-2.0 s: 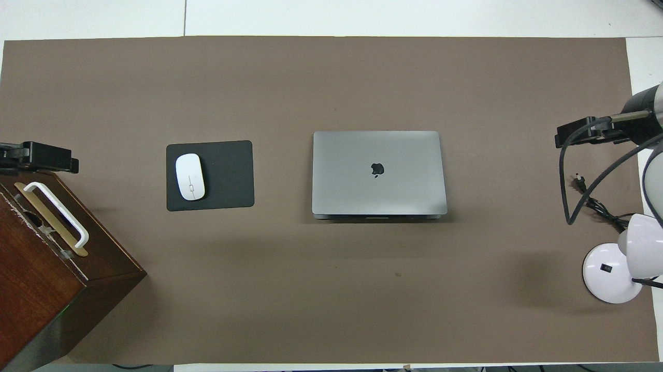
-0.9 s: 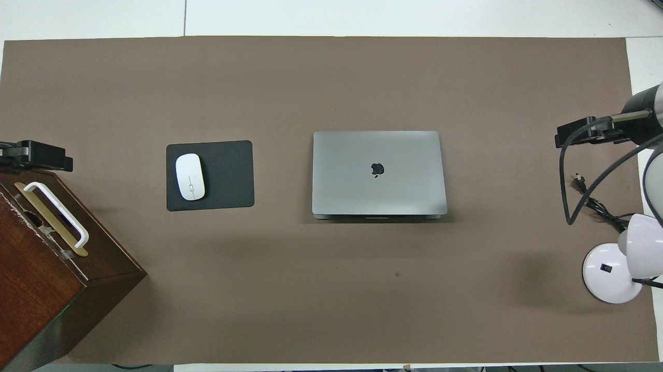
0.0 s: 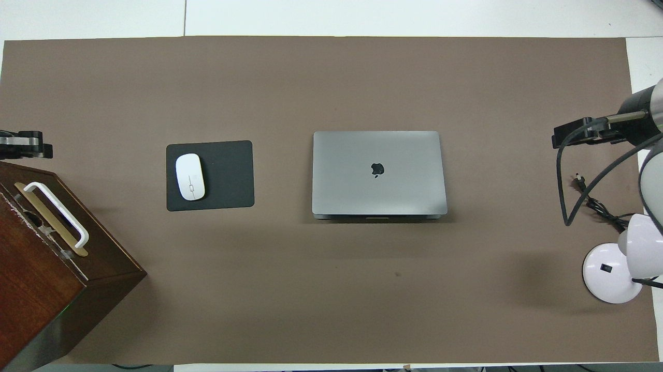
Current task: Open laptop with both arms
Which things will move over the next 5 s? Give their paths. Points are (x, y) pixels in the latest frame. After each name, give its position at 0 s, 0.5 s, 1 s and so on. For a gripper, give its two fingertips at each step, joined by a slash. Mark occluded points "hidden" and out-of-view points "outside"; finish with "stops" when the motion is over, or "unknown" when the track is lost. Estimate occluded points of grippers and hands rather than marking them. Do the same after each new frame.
robot's left gripper: (45, 150)/(44, 150) (63, 135)/(62, 135) (110, 135)/(110, 135) (152, 147)/(152, 147) (186, 156)/(185, 156) (210, 164)/(210, 164) (215, 163)/(215, 163) (243, 181)/(242, 181) (268, 200)/(268, 200) (295, 221)/(295, 220) (306, 228)/(306, 227)
robot's right gripper: (612, 137)/(557, 141) (591, 138)/(538, 147) (568, 149)/(516, 161) (538, 168)/(490, 185) (500, 184)/(458, 208) (471, 197)/(436, 226) (456, 204)/(428, 235) (450, 209)/(423, 239) (448, 212)/(422, 241) (437, 214)/(413, 242) (435, 210)/(411, 238)

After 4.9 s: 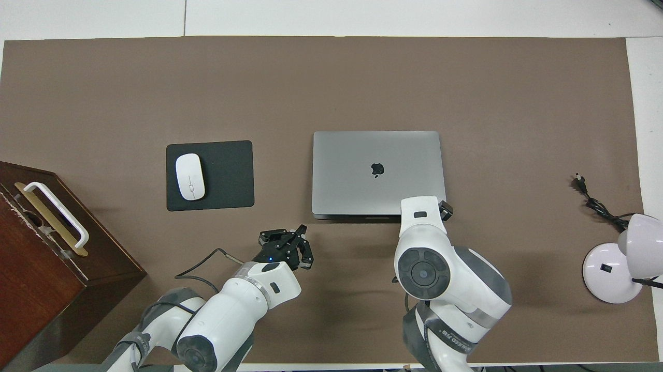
robot's left gripper: (305, 227)/(305, 227) (314, 234)/(314, 234) (322, 225)/(322, 225) (312, 210)/(311, 210) (316, 204)/(315, 204) (314, 201)/(313, 201) stops

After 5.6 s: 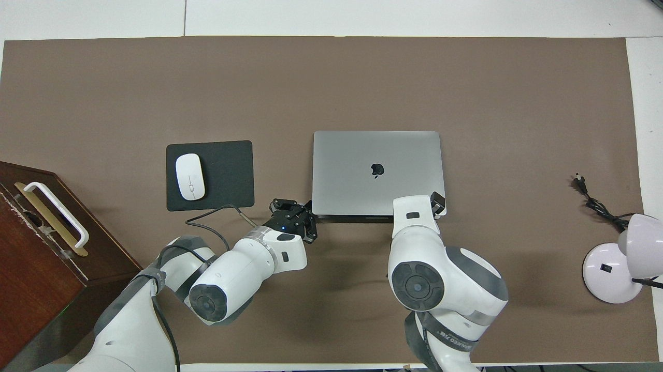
robot's left gripper: (311, 202)/(311, 201) (313, 202)/(312, 202) (315, 204)/(314, 204) (315, 206)/(315, 205) (316, 209)/(315, 209) (316, 211)/(316, 211) (318, 216)/(318, 216) (322, 220)/(322, 220) (323, 216)/(323, 215) (324, 212)/(324, 212) (323, 207)/(322, 206)

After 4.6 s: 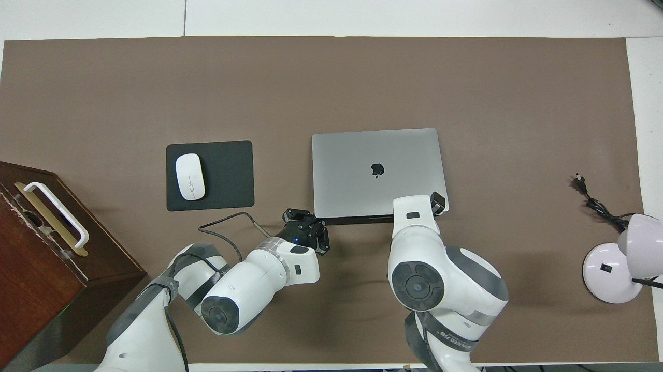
robot's right gripper: (429, 200)/(405, 228) (429, 200)/(405, 228) (430, 188)/(406, 216) (430, 184)/(406, 212) (431, 178)/(408, 207) (431, 176)/(408, 205) (429, 169)/(405, 199) (428, 163)/(405, 193) (430, 153)/(406, 184) (437, 140)/(413, 172) (444, 123)/(418, 156)

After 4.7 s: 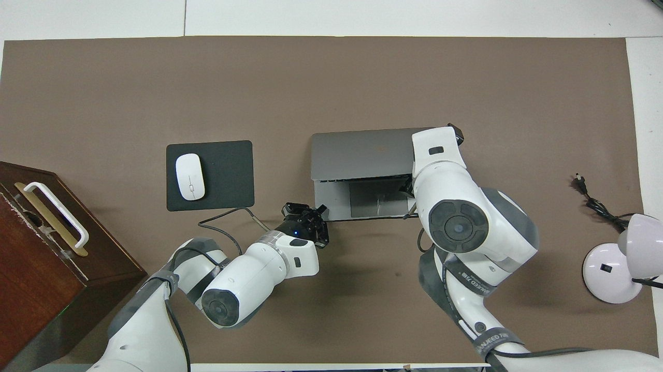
silver laptop: (380, 175) (379, 174) (379, 173) (379, 167) (379, 159) stops
robot's left gripper: (323, 206)/(323, 206) (323, 206)/(323, 206) (323, 206)/(323, 206) (323, 206)/(323, 205) (323, 206)/(323, 205) (323, 206)/(323, 205) (323, 206)/(323, 205) (321, 202)/(320, 201) (318, 195)/(318, 195) (301, 191)/(300, 191) (285, 179)/(285, 179)
robot's right gripper: (441, 133)/(416, 166) (446, 117)/(420, 151) (451, 103)/(424, 138) (464, 83)/(436, 118) (474, 74)/(444, 108) (474, 73)/(444, 107) (478, 90)/(447, 125) (497, 116)/(461, 149) (545, 147)/(499, 168) (575, 177)/(523, 188) (591, 183)/(538, 190)

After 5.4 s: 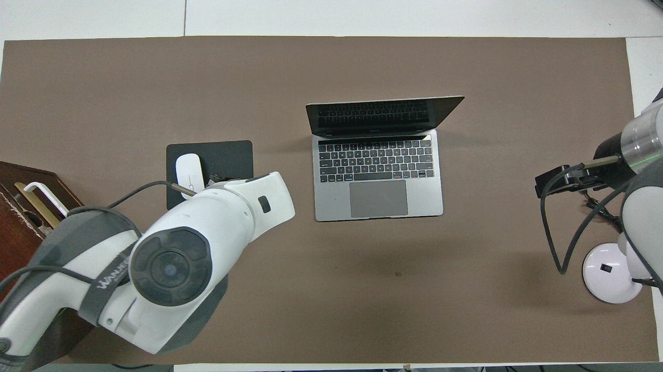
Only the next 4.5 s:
robot's left gripper: (253, 184)/(253, 183) (142, 172)/(141, 171) (67, 174)/(66, 174) (46, 179)/(13, 177) (56, 179)/outside (59, 174)/outside (60, 172)/(2, 174) (70, 169)/(12, 172) stops
robot's right gripper: (593, 184)/(541, 190) (606, 182)/(553, 186) (605, 176)/(550, 175) (607, 166)/(552, 164) (611, 161)/(556, 159) stops

